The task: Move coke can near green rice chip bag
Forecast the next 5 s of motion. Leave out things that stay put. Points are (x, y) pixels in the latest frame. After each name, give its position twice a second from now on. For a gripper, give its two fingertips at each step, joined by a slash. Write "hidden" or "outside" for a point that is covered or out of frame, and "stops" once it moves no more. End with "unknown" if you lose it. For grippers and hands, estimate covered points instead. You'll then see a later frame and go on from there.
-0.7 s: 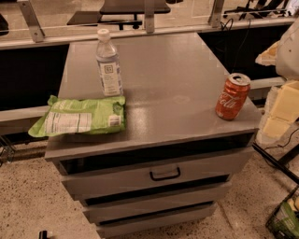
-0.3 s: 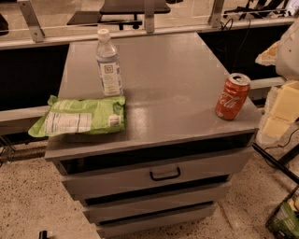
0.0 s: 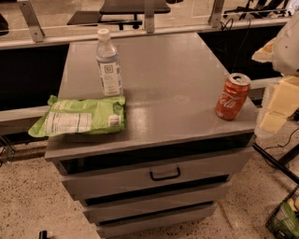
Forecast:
red coke can: (233, 97) (233, 97) (233, 97) (233, 97) (232, 97) (228, 94) (223, 91) (199, 85) (171, 90) (149, 99) (144, 103)
robot gripper: (253, 57)/(262, 135) (246, 58)/(260, 125) (243, 60)/(257, 118) (240, 64)/(252, 113) (233, 73)/(242, 108) (228, 72)/(235, 102) (223, 70)/(229, 95) (199, 62)/(206, 88) (170, 67)/(177, 93) (147, 75)/(155, 102) (141, 80)/(150, 106)

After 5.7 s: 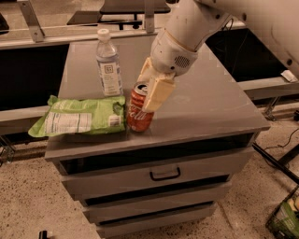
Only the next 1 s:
robot gripper: (138, 84)/(146, 110) (137, 79)/(149, 114) (135, 64)/(158, 122)

